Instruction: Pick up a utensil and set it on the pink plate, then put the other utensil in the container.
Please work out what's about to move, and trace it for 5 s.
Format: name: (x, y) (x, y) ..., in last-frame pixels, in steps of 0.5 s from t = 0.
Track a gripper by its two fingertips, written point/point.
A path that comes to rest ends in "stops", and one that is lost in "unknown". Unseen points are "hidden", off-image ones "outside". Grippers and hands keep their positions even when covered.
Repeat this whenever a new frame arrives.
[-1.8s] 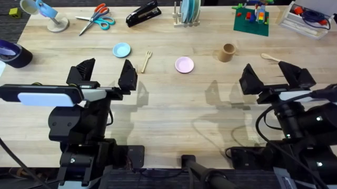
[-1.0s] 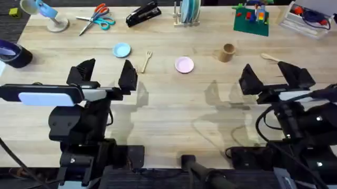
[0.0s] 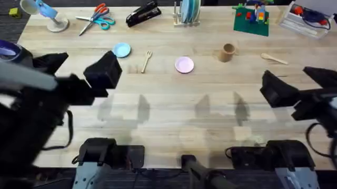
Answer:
left gripper: (67, 54)/(111, 51) (87, 48)/(118, 52) (108, 42)/(124, 52) (124, 38)/(130, 52) (132, 45)/(148, 55) (133, 54)/(155, 62) (133, 54)/(156, 62) (134, 55)/(157, 61) (134, 59)/(157, 65) (134, 59)/(157, 66) (141, 61)/(149, 64)
right gripper: (267, 71)/(304, 68) (268, 68)/(294, 62) (268, 65)/(283, 55) (269, 62)/(275, 50) stops

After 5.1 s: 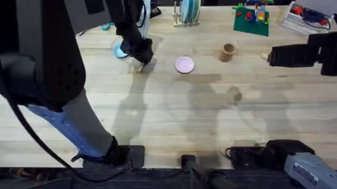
wooden fork: (145, 61) (145, 63) (155, 60) (180, 59) (187, 57) (186, 61) (184, 63) stops
left gripper: (144, 62)/(147, 63) (144, 63)/(147, 64) (155, 58)/(158, 59) (180, 59)/(183, 60) (187, 57)/(190, 59) (184, 61)/(188, 62) (182, 64)/(186, 65) (177, 61)/(192, 67) (173, 54)/(199, 64) (174, 45)/(198, 57) (163, 49)/(185, 66)

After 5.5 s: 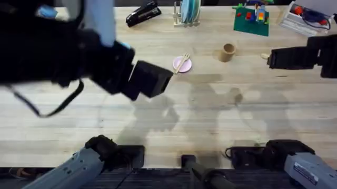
left gripper: (152, 53)/(172, 75) (147, 70)/(170, 97) (161, 68)/(184, 98) (167, 65)/(189, 98) (171, 64)/(193, 99) stops
right gripper: (269, 65)/(273, 53) (269, 65)/(273, 53) (269, 65)/(273, 53) (268, 67)/(270, 55) (273, 64)/(272, 53) (275, 71)/(287, 55) (265, 72)/(278, 56) (266, 71)/(278, 55) (267, 70)/(279, 54) (269, 68)/(277, 56) (270, 65)/(275, 58)

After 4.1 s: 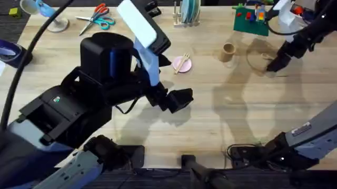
wooden spoon: (273, 59) (273, 60) (273, 60) (273, 58) (274, 44) (274, 34) (272, 20) (260, 14) (250, 20) (240, 27) (231, 35)
right gripper: (267, 70)/(279, 54) (269, 67)/(277, 56) (271, 65)/(275, 59) (272, 60)/(273, 58) (273, 47)/(274, 45) (272, 37)/(273, 35) (270, 24)/(271, 21) (258, 18)/(259, 15) (248, 22)/(249, 20) (239, 29)/(240, 27) (230, 36)/(231, 34)

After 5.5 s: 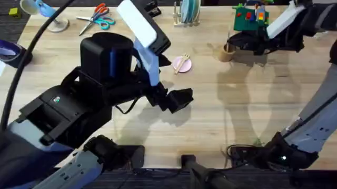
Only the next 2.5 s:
wooden spoon: (228, 42) (224, 47) stops
right gripper: (227, 42)/(228, 40) (226, 45)/(227, 39) (226, 46)/(228, 39) (240, 36)/(240, 28) (244, 37)/(248, 27) (252, 51)/(260, 37)

